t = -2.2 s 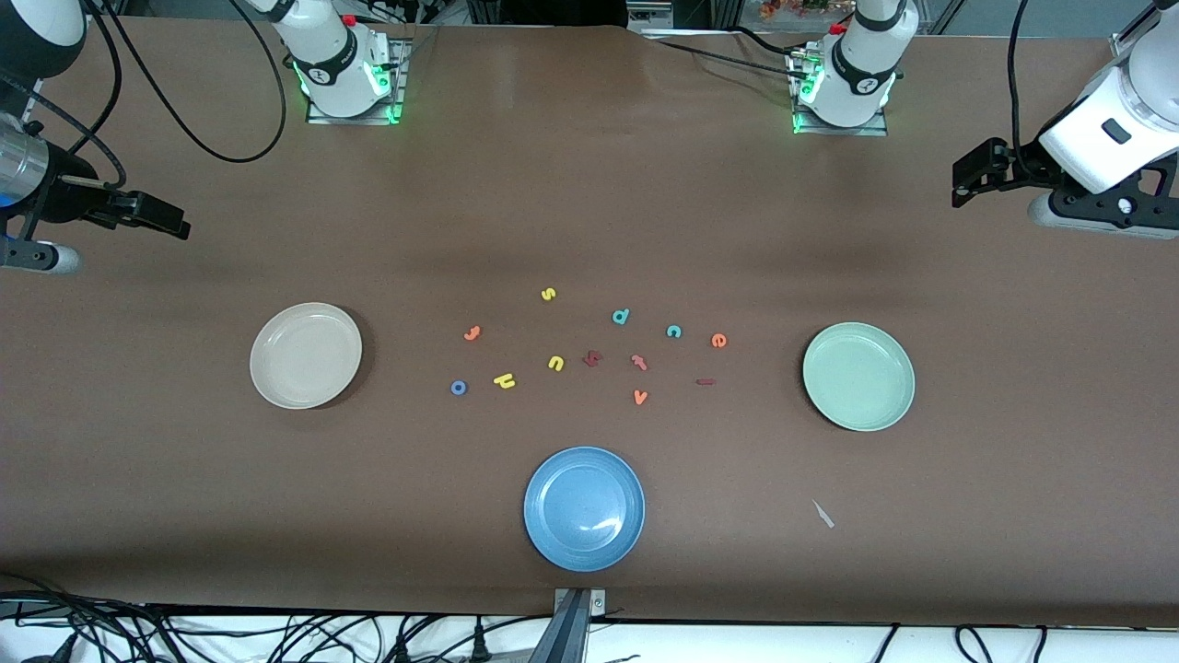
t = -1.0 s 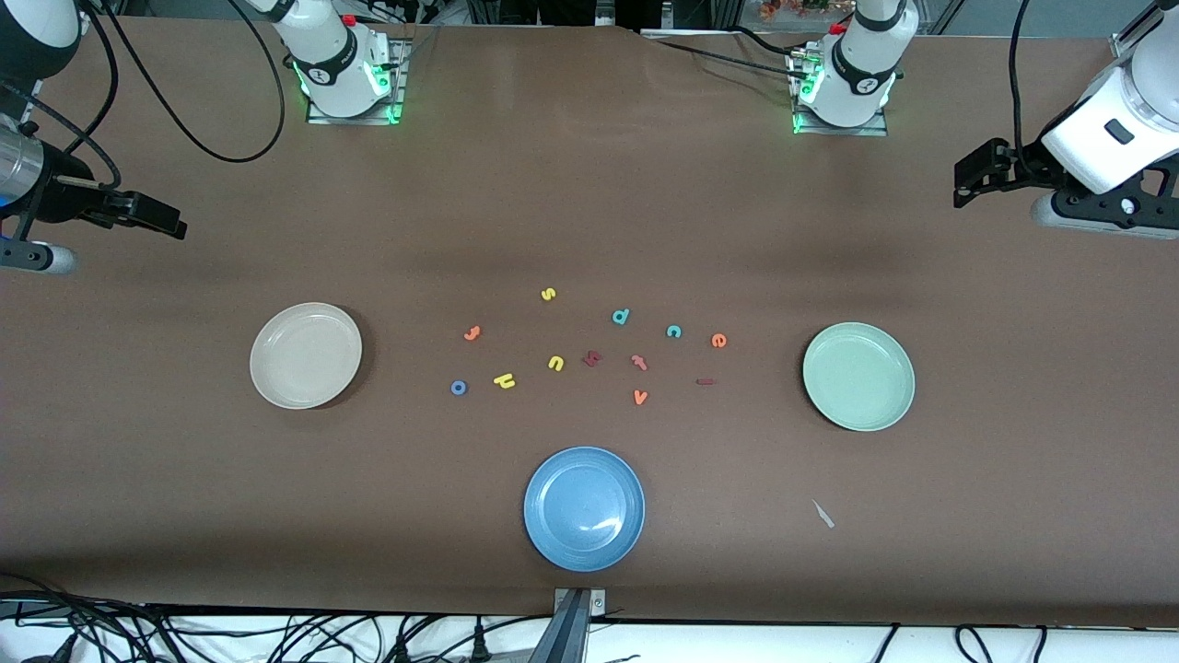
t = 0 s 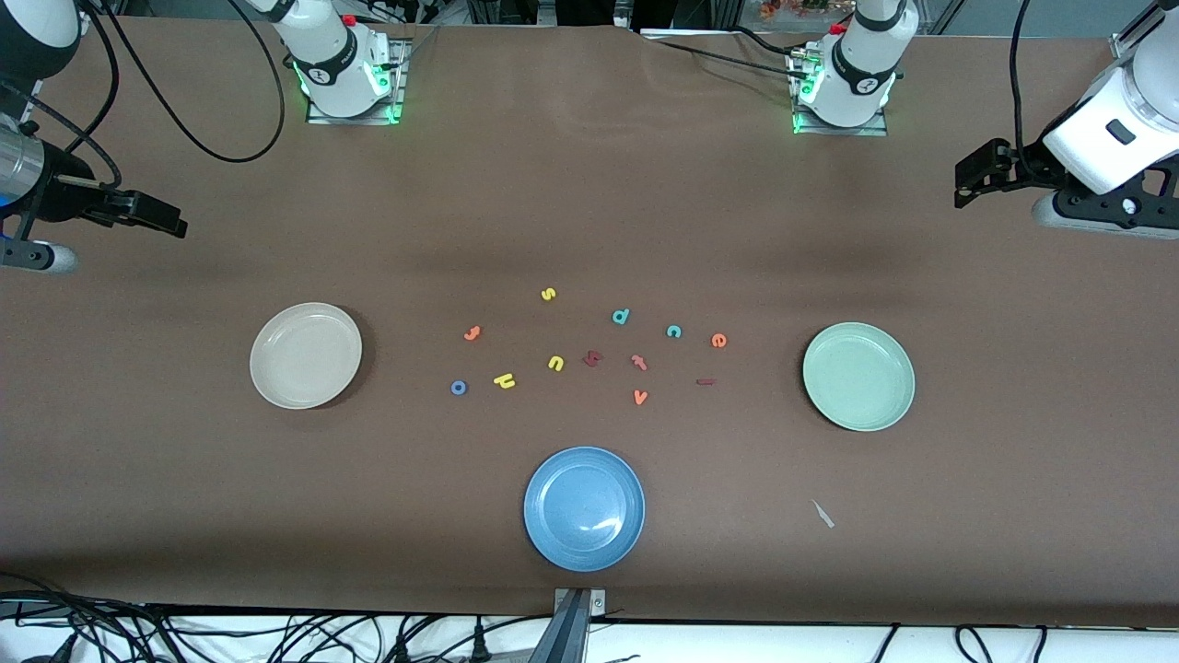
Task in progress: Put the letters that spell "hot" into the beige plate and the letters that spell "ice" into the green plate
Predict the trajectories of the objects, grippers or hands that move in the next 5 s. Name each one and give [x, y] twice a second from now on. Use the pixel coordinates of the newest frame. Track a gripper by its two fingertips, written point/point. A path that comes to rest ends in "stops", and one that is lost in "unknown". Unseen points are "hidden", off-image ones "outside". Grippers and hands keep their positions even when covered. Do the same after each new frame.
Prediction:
robot's left gripper: [959, 200]/[1036, 209] [956, 203]/[1033, 212] [906, 248]/[978, 260] [816, 329]/[879, 344] [768, 361]/[821, 385] [746, 363]/[785, 403] [702, 365]/[729, 410] [696, 360]/[710, 407] [690, 357]/[703, 403] [697, 363]/[705, 392] [703, 366]/[709, 391]
robot's right gripper: [117, 221]/[182, 231] [119, 218]/[184, 227] [133, 223]/[197, 228] [170, 242]/[233, 231] [222, 295]/[276, 274] [283, 327]/[339, 328] [278, 341]/[331, 347] [302, 351]/[354, 365] [369, 369]/[412, 396] [409, 369]/[448, 395] [423, 371]/[462, 395]

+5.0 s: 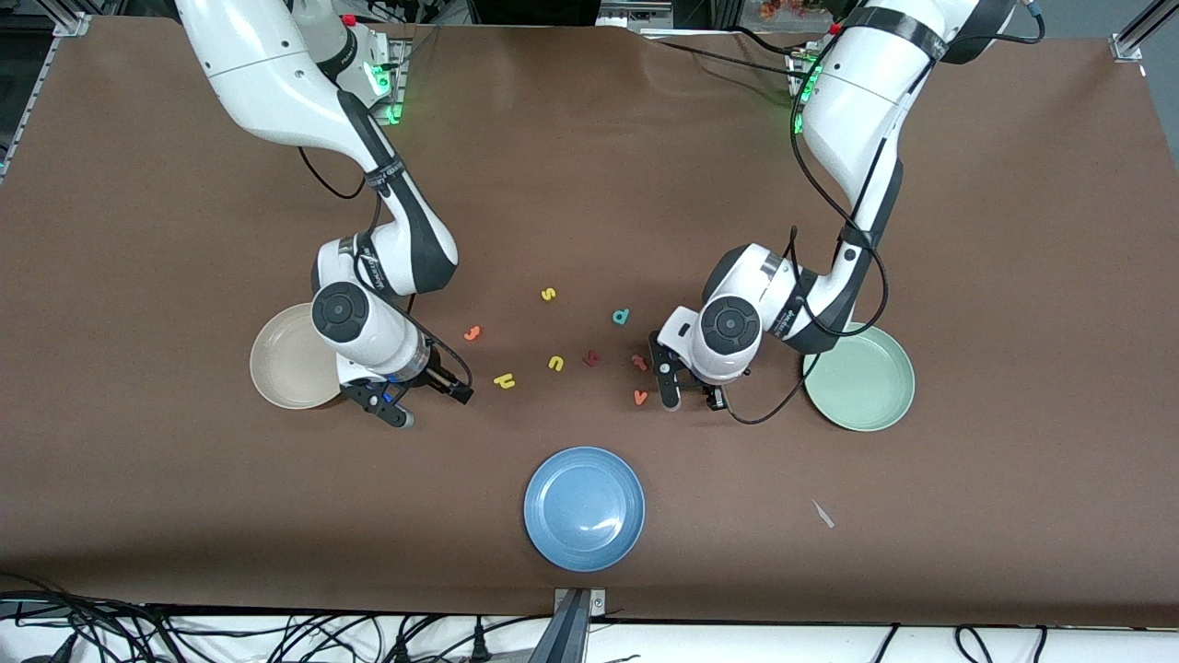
robot's left gripper: [703, 366]/[709, 390] [703, 368]/[709, 390] [708, 380]/[709, 384] [722, 379]/[723, 382] [766, 371]/[767, 374] [810, 373]/[811, 377] [834, 381]/[835, 384] [838, 376]/[844, 391] [820, 352]/[840, 398] [734, 327]/[768, 365] [695, 321]/[740, 341]
robot's right gripper: [423, 371]/[461, 395] [428, 371]/[465, 394] [443, 370]/[478, 390] [440, 373]/[473, 392] [443, 374]/[471, 391] [446, 376]/[469, 389] [445, 378]/[468, 391] [445, 379]/[467, 392] [446, 380]/[465, 391] stops

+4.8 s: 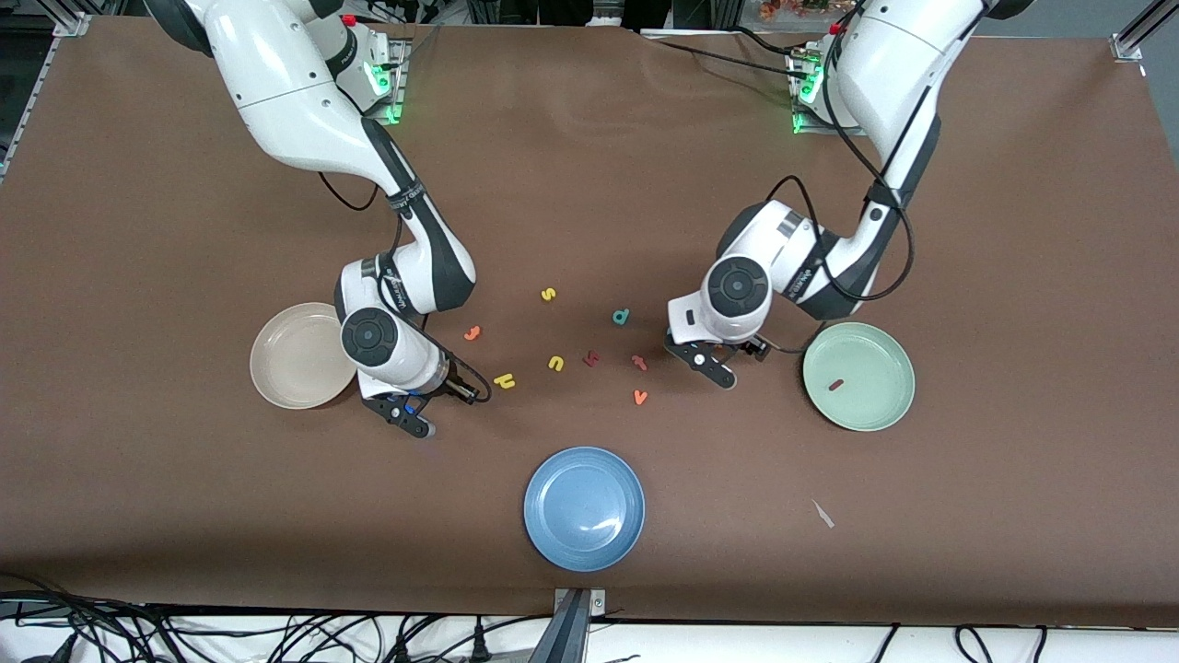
robot's left gripper: [705, 319]/[746, 347] [699, 328]/[741, 342] [708, 339]/[731, 345] [710, 340]/[723, 343] [719, 335]/[732, 338] [773, 341]/[786, 345] [823, 352]/[836, 358] [841, 356]/[854, 362] [826, 354]/[855, 367] [778, 331]/[825, 350] [694, 319]/[743, 328]
robot's right gripper: [451, 385]/[463, 392] [448, 391]/[459, 398] [377, 388]/[390, 392] [305, 348]/[320, 350] [295, 337]/[324, 343] [353, 328]/[393, 348] [420, 314]/[457, 339] [450, 314]/[486, 338] [455, 325]/[484, 344] [465, 336]/[480, 345] [469, 339]/[477, 344]

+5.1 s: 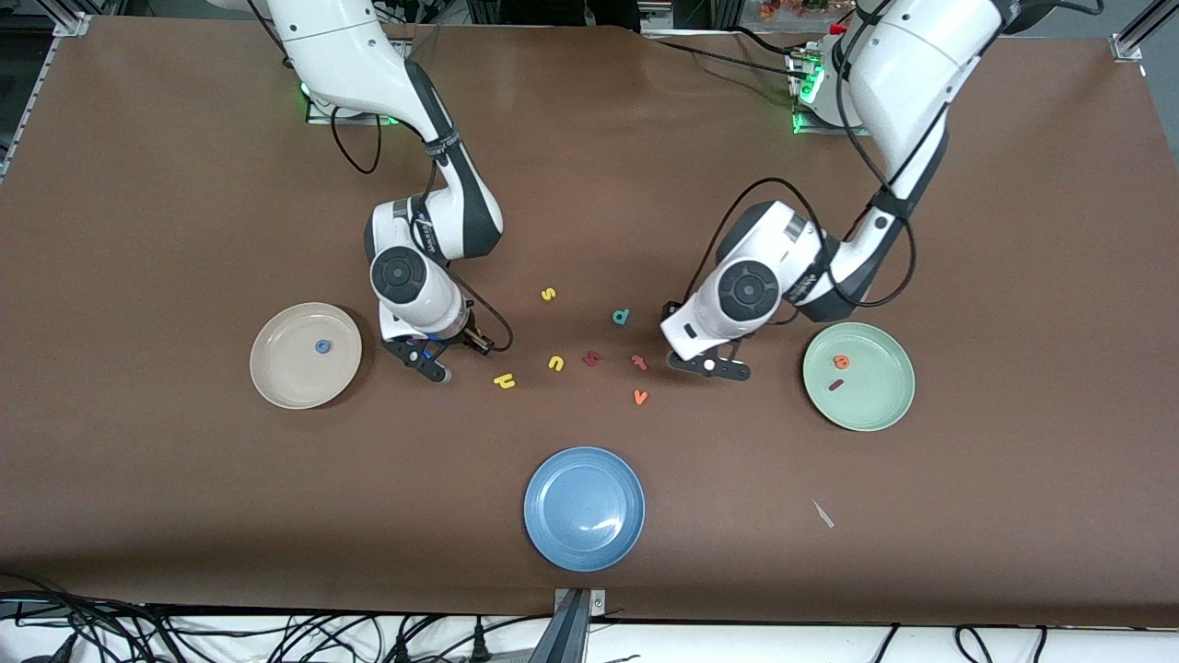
robot's left gripper: [678, 320]/[725, 329] [655, 320]/[690, 328] [656, 321]/[685, 327] [661, 325]/[687, 330] [667, 329]/[679, 331] [676, 335]/[688, 337] [727, 340]/[740, 343] [801, 356]/[813, 363] [847, 366]/[858, 374] stops
robot's right gripper: [467, 339]/[474, 344] [388, 352]/[396, 356] [313, 336]/[323, 337] [297, 333]/[323, 337] [341, 338]/[384, 353] [408, 360]/[448, 383] [448, 359]/[474, 397] [484, 360]/[501, 402] [493, 368]/[508, 409] [502, 382]/[508, 398] [504, 384]/[508, 396]

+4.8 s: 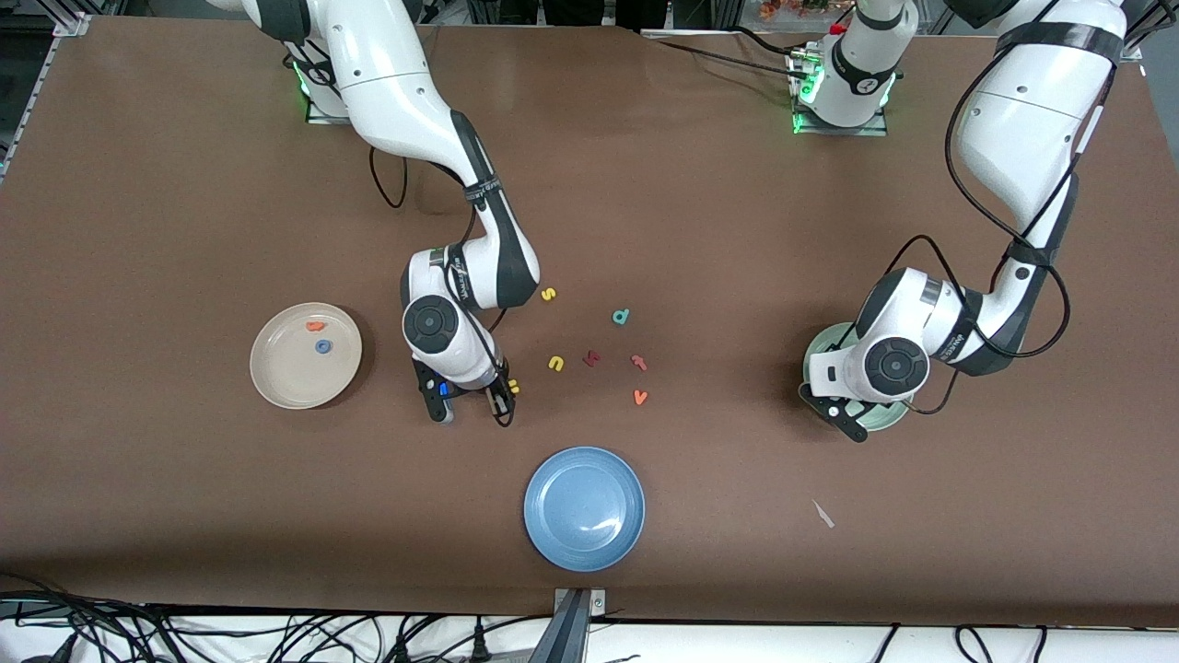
yellow letter h: [507, 385] [496, 388] [455, 377] hidden [311, 346] stops
robot's left gripper: [847, 373]/[857, 381] [861, 375]/[871, 384] [852, 368]/[877, 392] [825, 356]/[863, 393] [805, 341]/[848, 375] [773, 318]/[826, 346] [803, 295]/[864, 318] [856, 284]/[925, 299] [929, 292]/[1002, 296] [931, 257]/[1002, 260] [928, 246]/[999, 248]
robot's right gripper: [504, 384]/[508, 396] [499, 382]/[504, 394] [441, 374]/[452, 382] [363, 350]/[376, 354] [306, 337]/[319, 338] [301, 338]/[344, 348] [311, 332]/[357, 348] [287, 334]/[339, 343] [199, 283]/[260, 293] [143, 199]/[210, 211] [120, 193]/[186, 208]

